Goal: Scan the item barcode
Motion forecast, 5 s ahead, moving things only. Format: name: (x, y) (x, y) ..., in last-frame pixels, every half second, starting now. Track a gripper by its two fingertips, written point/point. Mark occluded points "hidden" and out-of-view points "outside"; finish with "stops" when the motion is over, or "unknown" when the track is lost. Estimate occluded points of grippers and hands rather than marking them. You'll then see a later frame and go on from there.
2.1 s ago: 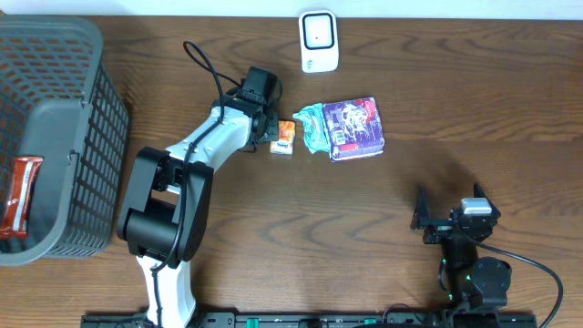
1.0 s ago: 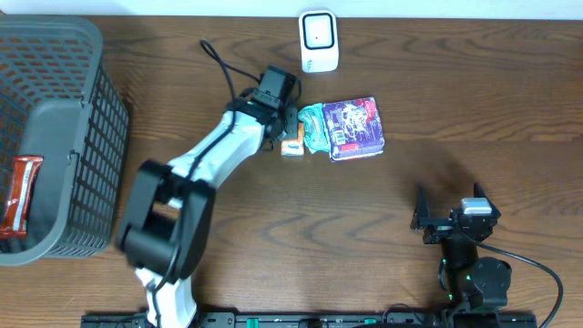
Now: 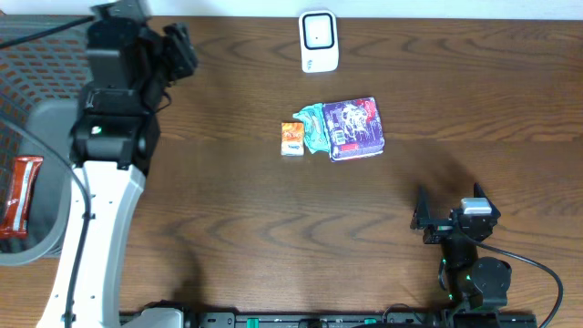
robot's left gripper: (152, 35)/(181, 26) (44, 42)/(74, 23) outside/(4, 56) outside/(26, 87) outside/(30, 128) outside/(25, 149) outside/(41, 161) (11, 188)/(57, 172) (14, 187)/(55, 173) (13, 184)/(55, 172) (14, 182)/(57, 180)

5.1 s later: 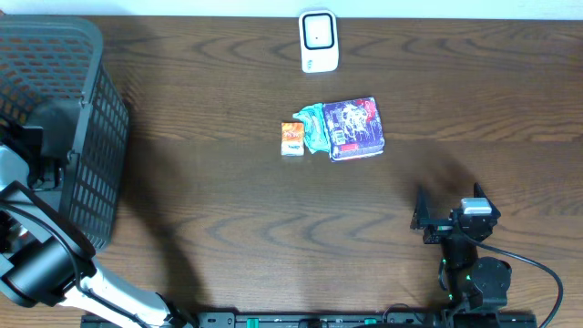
red snack bar: (21, 197) (21, 197) (21, 197) (21, 197) (21, 197) (21, 197) (21, 197) (26, 194) (43, 152) (33, 87) (59, 49)
robot's left gripper: (14, 182)/(57, 181) (10, 188)/(46, 189) (16, 192)/(40, 194) (37, 194)/(40, 195) (12, 187)/(51, 190) (11, 189)/(47, 191) (14, 197)/(35, 197) (29, 197)/(30, 197) (68, 154)/(70, 154) (27, 69)/(29, 70) (40, 41)/(42, 42)

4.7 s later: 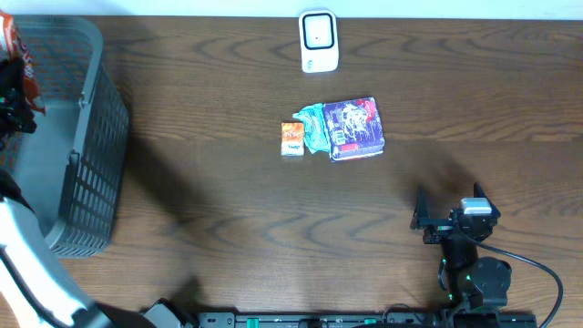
red snack bar: (20, 62) (86, 40) (223, 38) (283, 77) (305, 93) stops
robot's left gripper: (15, 58)/(18, 58) (84, 33)/(86, 34) (224, 27)/(226, 27) (297, 77)/(298, 76) (316, 88)/(317, 87) (283, 73)/(308, 64) (221, 90)/(262, 85) (179, 127)/(222, 118) (180, 138)/(223, 134) (176, 140)/(221, 142) (177, 142)/(222, 144)

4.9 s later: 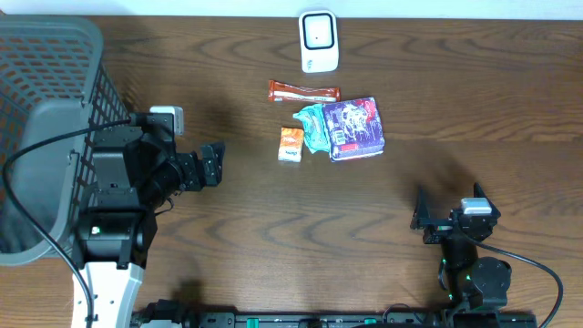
robot's right gripper: (420, 186)/(472, 184) (420, 186)/(472, 184) (421, 186)/(472, 184) (420, 186)/(472, 184) (412, 184)/(463, 170) (423, 183)/(478, 162) (397, 122)/(443, 112) (355, 122)/(382, 121) (363, 112)/(404, 117) (364, 108)/(403, 109) (368, 116)/(392, 120)

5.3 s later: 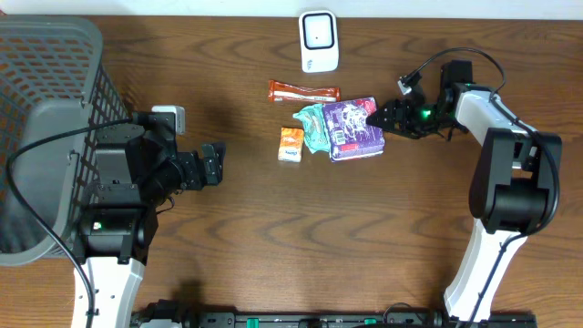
purple and red package: (353, 128) (354, 128) (390, 112) (395, 111) (391, 116) (385, 120) (383, 120) (383, 120) (383, 120) (376, 101) (367, 77)
robot's right gripper: (367, 121)/(383, 127) (368, 127)/(368, 127) (404, 106)/(404, 106) (449, 109)/(449, 109) (372, 114)/(397, 109) (356, 102)/(395, 94) (412, 95)/(453, 103) (395, 112)/(427, 120) (391, 122)/(412, 128) (380, 130)/(383, 131) (365, 121)/(365, 121)

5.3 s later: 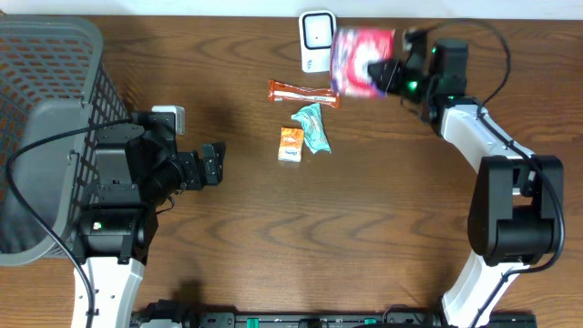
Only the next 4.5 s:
purple and red package: (362, 62) (344, 29) (329, 22) (314, 15) (398, 50) (482, 85) (533, 106) (537, 108) (544, 111) (553, 112)
robot's right gripper: (367, 59)/(368, 59) (337, 21)/(337, 21) (328, 1)/(329, 1) (325, 18)/(326, 18) (419, 28)/(419, 29) (547, 75)/(560, 108) (519, 71)/(532, 99) (481, 90)/(481, 90) (485, 109)/(485, 109) (505, 113)/(505, 113)

